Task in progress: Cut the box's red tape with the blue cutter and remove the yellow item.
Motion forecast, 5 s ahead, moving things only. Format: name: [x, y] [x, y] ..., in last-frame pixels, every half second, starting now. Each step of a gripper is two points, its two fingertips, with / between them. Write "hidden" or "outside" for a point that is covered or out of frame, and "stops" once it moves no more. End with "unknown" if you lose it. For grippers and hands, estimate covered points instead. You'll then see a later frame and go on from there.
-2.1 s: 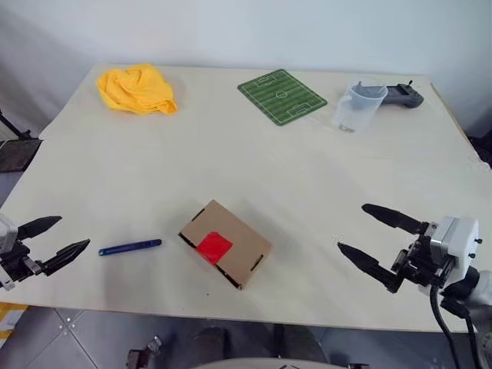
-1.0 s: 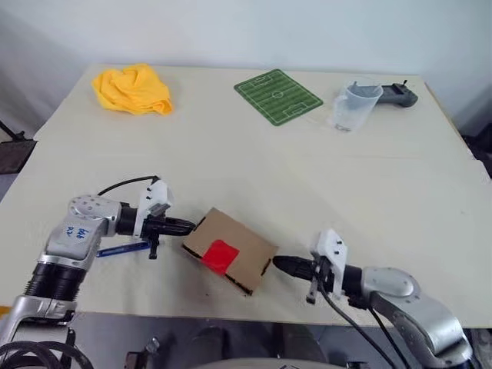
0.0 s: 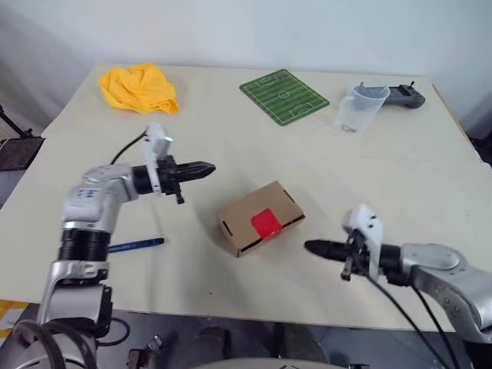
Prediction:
cardboard box with red tape: [259, 219] [262, 216] [266, 213] [271, 210] [269, 211] [271, 212] [271, 212] [271, 212] [270, 212] [268, 212] [266, 212]
left gripper: [215, 166]/[215, 168] [224, 186]/[223, 189] [223, 191]/[223, 195] [222, 197]/[222, 201] [141, 201]/[148, 223] [106, 225]/[112, 261] [117, 231]/[121, 255] [129, 236]/[131, 249] [137, 240]/[138, 248] [140, 242]/[142, 260] [135, 241]/[137, 258]
right gripper: [304, 244]/[304, 246] [297, 237]/[296, 241] [312, 216]/[310, 222] [327, 194]/[324, 202] [312, 213]/[309, 250] [289, 231]/[289, 291] [291, 233]/[290, 292] [293, 234]/[291, 293] stops

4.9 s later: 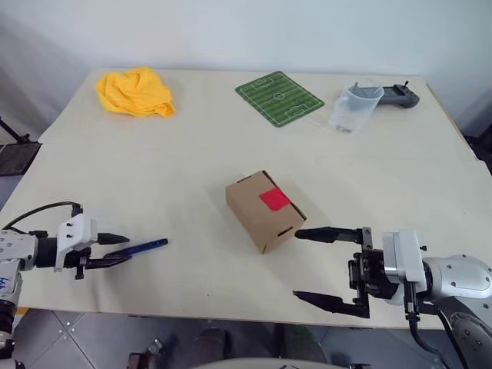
cardboard box with red tape: [265, 212] [268, 213] [271, 213] [280, 211] stops
blue cutter: [136, 249] [160, 254] [183, 260] [258, 258] [264, 280] [269, 282] [269, 281] [271, 281] [280, 260] [290, 252] [294, 250]
left gripper: [130, 240]/[132, 257] [155, 248]/[156, 261] [180, 256]/[179, 264] [254, 256]/[254, 263] [258, 277]/[257, 284] [261, 278]/[259, 285] [261, 278]/[258, 284] [261, 277]/[258, 284] [271, 253]/[267, 261] [283, 245]/[278, 254] [291, 242]/[287, 253]
right gripper: [294, 234]/[292, 292] [299, 234]/[295, 291] [304, 235]/[298, 289] [329, 267]/[317, 309] [302, 271]/[299, 289] [293, 280]/[292, 285] [284, 279]/[284, 284] [271, 277]/[271, 281] [313, 246]/[310, 271] [315, 248]/[305, 269] [309, 251]/[295, 263]

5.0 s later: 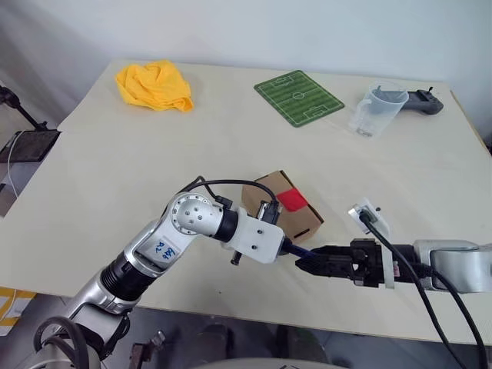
blue cutter: [294, 250] [295, 249] [295, 249] [296, 250] [327, 247] [362, 222] [353, 200] [334, 185] [325, 174] [322, 180] [321, 185]
left gripper: [291, 242]/[287, 253] [291, 242]/[287, 253] [291, 241]/[287, 253] [291, 238]/[287, 254] [228, 234]/[220, 271] [259, 189]/[257, 198] [274, 185]/[273, 188] [280, 192]/[279, 195] stops
right gripper: [309, 251]/[295, 263] [301, 249]/[295, 255] [298, 248]/[293, 253] [297, 248]/[293, 253] [334, 246]/[331, 251] [370, 224]/[367, 230] [358, 199]/[355, 206] [336, 183]/[334, 189] [325, 173]/[324, 179] [322, 179]/[321, 185] [320, 184]/[318, 189]

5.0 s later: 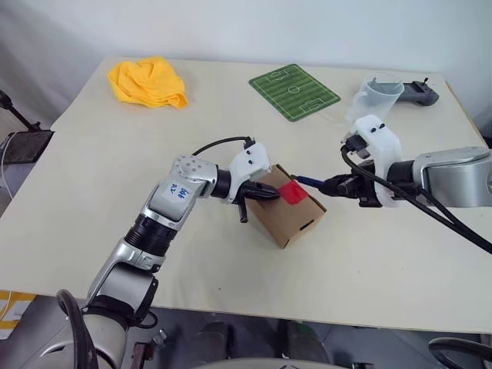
cardboard box with red tape: [284, 206] [284, 206] [285, 208] [284, 209] [286, 214] [285, 219] [287, 222] [288, 222] [286, 220] stops
blue cutter: [321, 185] [321, 188] [323, 194] [324, 197] [329, 205] [333, 214] [353, 209] [391, 177] [398, 206] [395, 218] [397, 221]
left gripper: [281, 193]/[279, 196] [280, 193]/[278, 196] [281, 195]/[280, 198] [281, 197]/[280, 200] [283, 201]/[281, 204] [283, 206]/[281, 209] [283, 205]/[281, 208] [279, 194]/[278, 197] [235, 205]/[234, 208] [225, 221]/[224, 223] [234, 228]/[233, 231]
right gripper: [320, 184]/[318, 189] [321, 188]/[319, 192] [324, 194]/[322, 198] [325, 197]/[324, 201] [330, 204]/[328, 210] [334, 214]/[332, 218] [354, 209]/[352, 214] [391, 178]/[389, 183] [400, 207]/[396, 212] [375, 208]/[368, 219] [335, 223]/[332, 230]

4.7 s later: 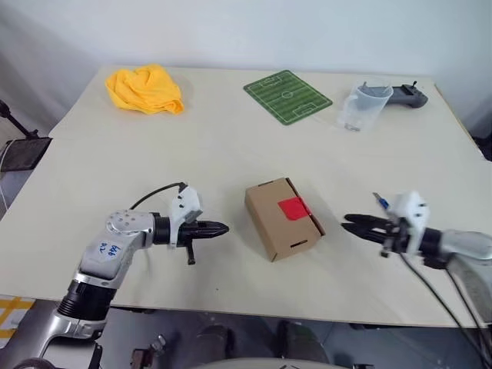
cardboard box with red tape: [284, 219] [282, 224] [280, 228] [279, 232] [277, 233] [277, 233] [280, 233] [282, 234] [284, 233] [289, 233] [289, 233]
left gripper: [229, 228]/[228, 230] [237, 229]/[237, 231] [246, 231]/[245, 233] [253, 229]/[252, 232] [266, 218]/[265, 221] [274, 215]/[273, 218] [276, 223]/[275, 226] [279, 225]/[277, 228] stops
right gripper: [344, 217]/[341, 224] [329, 227]/[326, 234] [313, 238]/[312, 243] [306, 243]/[305, 247] [308, 229]/[307, 232] [307, 224]/[307, 227] [305, 231]/[305, 234] [305, 231]/[305, 234] [312, 229]/[312, 232] [327, 226]/[327, 229] [322, 223]/[322, 226]

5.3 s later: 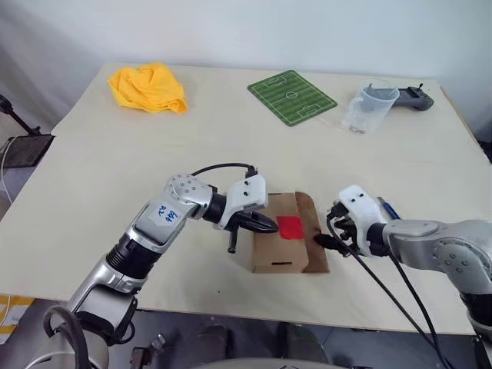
cardboard box with red tape: [289, 233] [289, 233] [289, 233] [288, 233] [287, 232] [304, 222] [346, 201] [350, 197] stops
blue cutter: [399, 222] [399, 222] [399, 222] [398, 222] [396, 221] [403, 224] [411, 227] [413, 228] [410, 226] [412, 228] [414, 229]
left gripper: [278, 228]/[277, 231] [278, 228]/[277, 231] [278, 228]/[277, 231] [278, 228]/[276, 231] [276, 227]/[274, 230] [288, 221]/[286, 224] [314, 209]/[313, 212] [316, 212]/[315, 214] [317, 207]/[316, 210] [334, 206]/[334, 209] [342, 206]/[341, 209]
right gripper: [314, 237]/[314, 239] [328, 221]/[328, 224] [308, 226]/[308, 229] [305, 232]/[305, 234] [301, 238]/[301, 241] [317, 225]/[317, 228] [359, 195]/[359, 198] [356, 189]/[356, 192] stops

